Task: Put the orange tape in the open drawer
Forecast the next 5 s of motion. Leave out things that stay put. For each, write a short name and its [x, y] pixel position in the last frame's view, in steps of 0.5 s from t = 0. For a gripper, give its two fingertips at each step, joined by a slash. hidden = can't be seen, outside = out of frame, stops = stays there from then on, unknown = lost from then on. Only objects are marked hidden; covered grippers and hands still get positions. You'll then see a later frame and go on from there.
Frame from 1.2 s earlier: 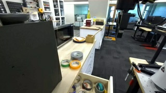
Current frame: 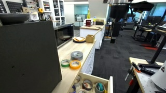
gripper: [111, 37]/[112, 42] [100, 46]/[99, 53] [98, 47]/[97, 54] [97, 50]/[97, 58] [88, 56]/[88, 64] [79, 57]/[80, 64] [78, 57]/[79, 65] [80, 60]/[81, 68] [78, 62]/[79, 69] [77, 63]/[79, 70] [77, 63]/[79, 69]

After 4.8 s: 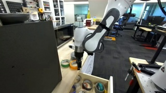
orange tape roll: [75, 65] [75, 65] [76, 64] [77, 65] [78, 67] [84, 69] [94, 71] [99, 75] [96, 78] [93, 82] [90, 85]
gripper: [77, 63]/[79, 69] [77, 64]/[78, 69] [78, 66]/[78, 67] [77, 67]/[78, 68] [78, 69]/[79, 70] [83, 71]/[84, 73] [98, 74]/[99, 76] [103, 79]/[105, 81] [99, 81]/[101, 82] [96, 87]/[97, 89] [91, 89]/[92, 92]

